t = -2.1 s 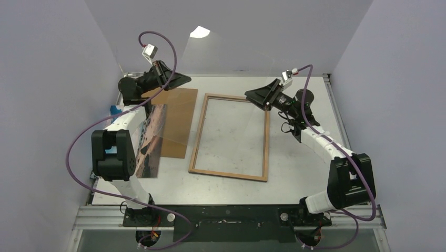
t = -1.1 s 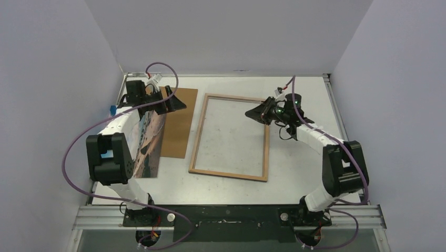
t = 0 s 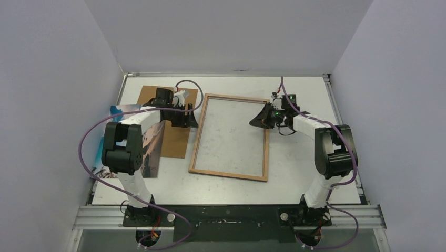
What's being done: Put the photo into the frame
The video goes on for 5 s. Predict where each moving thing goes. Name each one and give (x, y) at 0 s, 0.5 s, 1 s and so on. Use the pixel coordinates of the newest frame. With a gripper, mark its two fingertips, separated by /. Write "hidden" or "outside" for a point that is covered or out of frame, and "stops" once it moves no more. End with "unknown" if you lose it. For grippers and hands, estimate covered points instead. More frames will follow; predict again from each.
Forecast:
robot's right gripper: (250, 123)/(251, 124) (253, 126)/(254, 127) (253, 125)/(254, 126) (254, 126)/(255, 126) (254, 123)/(255, 124) (249, 110)/(250, 111) (246, 100)/(247, 101) (248, 117)/(249, 118) (253, 117)/(254, 118) (253, 121)/(253, 123) (253, 124)/(253, 125)

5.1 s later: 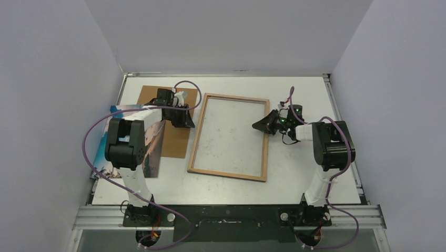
clear plastic sheet: (231, 135) (231, 136) (230, 135) (228, 129) (222, 119) (215, 115) (213, 117) (210, 115) (204, 102) (197, 89) (196, 85)
robot's left gripper: (191, 127)/(194, 126) (189, 123)/(194, 123) (181, 96)/(194, 106) (208, 140)/(206, 163) (186, 74)/(199, 95) (166, 57)/(178, 81) (170, 78)/(176, 98) (175, 94)/(176, 95) (170, 81)/(170, 81) (164, 66)/(164, 67) (163, 58)/(163, 59)
robot's right gripper: (252, 125)/(253, 126) (252, 129)/(253, 130) (251, 125)/(252, 126) (247, 117)/(248, 118) (243, 99)/(244, 99) (231, 94)/(231, 93) (226, 103)/(226, 102) (222, 105)/(222, 103) (240, 90)/(247, 83) (245, 92)/(248, 89) (237, 102)/(237, 100)

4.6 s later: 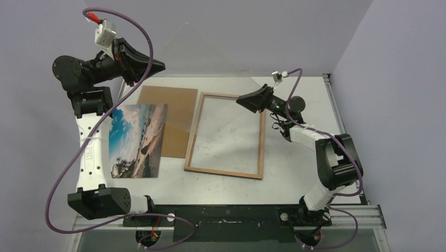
clear plastic sheet: (195, 90) (196, 84) (207, 73) (236, 90) (272, 80) (275, 79) (278, 76) (279, 73) stops
wooden picture frame: (227, 135) (227, 135) (227, 135) (227, 135) (227, 135) (227, 135) (238, 135) (245, 135) stops
robot's left gripper: (164, 65)/(164, 66) (163, 56)/(163, 57) (160, 52)/(171, 60) (172, 105)/(187, 109) (185, 125)/(184, 145) (202, 125)/(190, 140) (211, 138)/(205, 146) (215, 149)/(215, 153) (213, 140)/(206, 156) (222, 127)/(214, 137) (214, 137)/(206, 146)
robot's right gripper: (238, 99)/(240, 96) (234, 104)/(233, 104) (251, 90)/(251, 90) (273, 83)/(274, 83) (295, 70)/(296, 70) (298, 66)/(299, 67) (305, 61)/(306, 62) stops

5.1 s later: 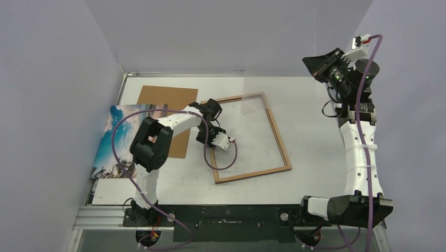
clear plastic sheet: (280, 72) (281, 72) (278, 73) (275, 74) (270, 73) (266, 72) (263, 72) (251, 85) (237, 109) (237, 126) (238, 129)
wooden picture frame: (242, 136) (240, 125) (239, 126) (238, 127) (238, 127) (238, 128) (238, 132) stops
brown backing board: (162, 122) (151, 123) stops
robot's left gripper: (212, 138)/(207, 145) (220, 144)/(220, 149) (230, 147)/(234, 158) (191, 104)/(200, 109) (190, 110)/(199, 113) (190, 116)/(194, 118) (188, 131)/(193, 132) (171, 116)/(181, 113) (158, 113)/(170, 109) (163, 118)/(175, 115) (170, 120)/(181, 118)
robot's right gripper: (305, 59)/(306, 59) (305, 58)/(306, 59) (296, 62)/(298, 63) (295, 63)/(296, 64) (293, 63)/(295, 64) (292, 64)/(293, 65) (291, 64)/(292, 65) (267, 68)/(268, 68) (255, 104)/(256, 105) (263, 124)/(264, 126) (266, 127)/(267, 128)

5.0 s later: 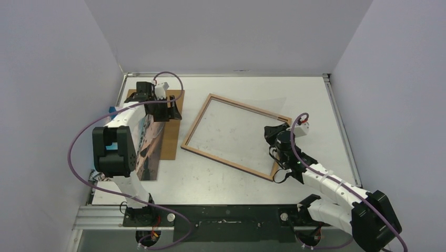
robot's left gripper: (170, 120)/(182, 118) (177, 121)/(188, 120) (183, 122)/(193, 122) (184, 122)/(195, 121) (185, 122)/(196, 122) (186, 122)/(196, 122) (187, 123)/(196, 123) (189, 123)/(194, 123) (181, 123)/(184, 123) (183, 125)/(185, 125) (186, 126)/(188, 125)
robot's right gripper: (266, 127)/(267, 128) (267, 128)/(268, 130) (267, 133)/(268, 134) (269, 137)/(270, 138) (270, 136)/(271, 138) (269, 138)/(270, 139) (269, 139)/(270, 141) (269, 138)/(269, 139) (268, 126)/(268, 127) (268, 123)/(268, 125) (268, 132)/(268, 134)

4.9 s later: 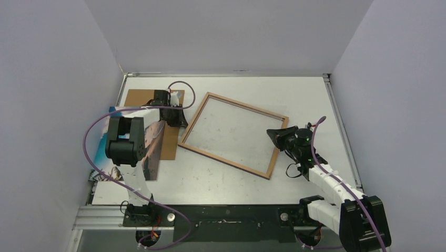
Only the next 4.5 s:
clear plastic sheet: (236, 130) (236, 132) (236, 132) (236, 132) (231, 116) (230, 114) (233, 127) (237, 131) stops
robot's right gripper: (268, 130)/(268, 132) (268, 136)/(268, 137) (269, 135)/(269, 137) (269, 135)/(269, 136) (260, 97)/(260, 98) (260, 108)/(260, 109) (262, 123)/(263, 124) (270, 131)/(270, 133) (273, 133)/(274, 135) (274, 135)/(275, 136)

